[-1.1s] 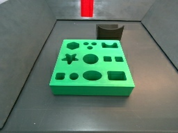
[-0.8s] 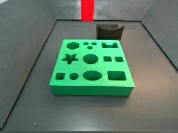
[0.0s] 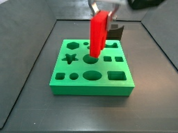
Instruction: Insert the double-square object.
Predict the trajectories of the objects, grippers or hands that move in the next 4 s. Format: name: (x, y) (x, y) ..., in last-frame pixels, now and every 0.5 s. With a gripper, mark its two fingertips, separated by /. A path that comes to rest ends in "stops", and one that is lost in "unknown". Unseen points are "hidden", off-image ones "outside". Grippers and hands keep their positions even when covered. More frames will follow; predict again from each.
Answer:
red double-square peg: (99, 34) (107, 34) (111, 31) (116, 28) (121, 30) (119, 36) (115, 43) (114, 46) (113, 48)
gripper: (109, 29)/(96, 26) (117, 30)/(105, 26) (123, 27)/(113, 22) (129, 23)/(122, 16) (132, 32)/(127, 25) (128, 38)/(125, 31) (124, 44)/(122, 37) (125, 48)/(123, 40) (122, 51)/(120, 44)

